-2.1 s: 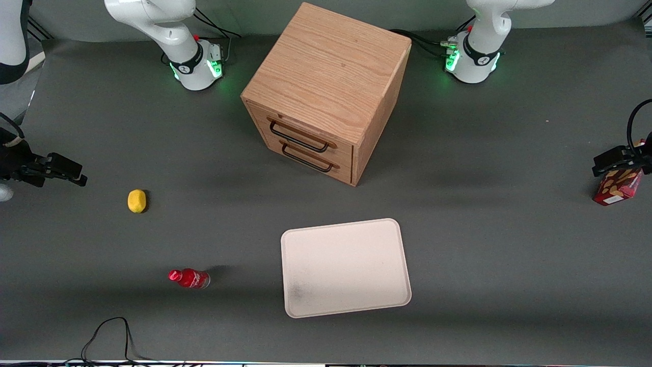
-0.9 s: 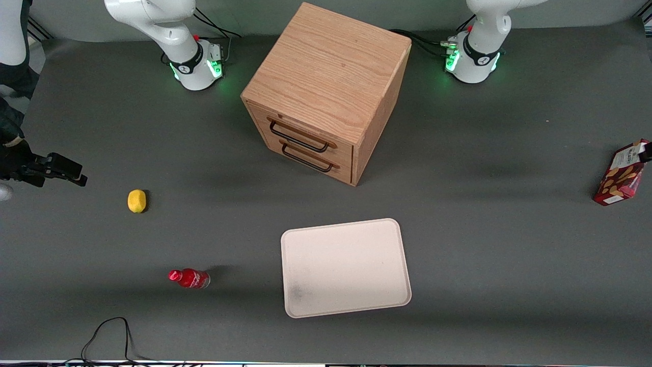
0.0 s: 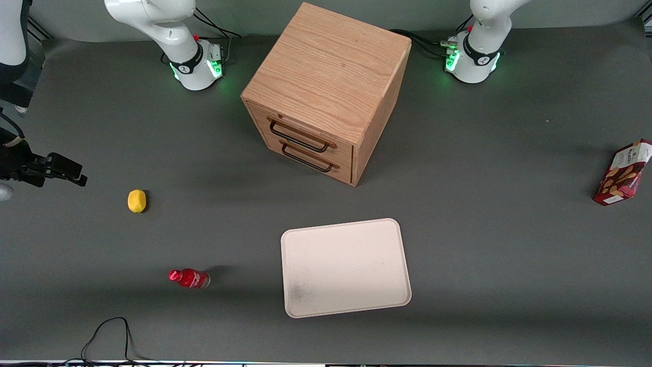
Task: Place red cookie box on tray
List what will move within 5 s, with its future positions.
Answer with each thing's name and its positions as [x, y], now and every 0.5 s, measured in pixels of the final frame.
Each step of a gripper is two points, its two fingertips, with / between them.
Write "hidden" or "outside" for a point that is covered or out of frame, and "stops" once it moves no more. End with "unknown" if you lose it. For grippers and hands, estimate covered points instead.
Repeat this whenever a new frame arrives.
red cookie box: [622, 173] [622, 173] [622, 173] [622, 173] [622, 173] [622, 173] [624, 174] [636, 172] [650, 163] [651, 154] [583, 183]
gripper: outside outside [649, 156]/outside [627, 166]/outside [617, 167]/[648, 178] [616, 168]/[644, 178] [626, 174]/[628, 174] [636, 175]/[638, 175] outside outside [585, 181]/[587, 181]

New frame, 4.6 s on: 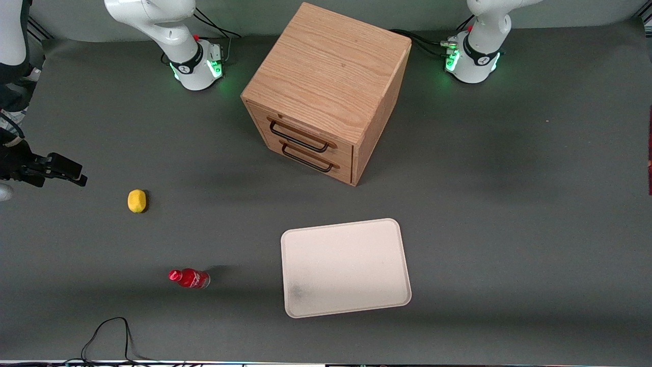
red cookie box: [651, 153] [569, 189] [488, 225] [413, 258] [403, 265] [401, 266] stops
gripper: outside [562, 188]/[564, 188] [467, 235]/[469, 235] [413, 261]/[415, 261] [404, 269]/[405, 268] [401, 267]/[402, 267] [396, 266]/[400, 266] [385, 268]/[411, 263] [384, 268]/[413, 262] [387, 266]/[416, 260] [419, 249]/[453, 242]

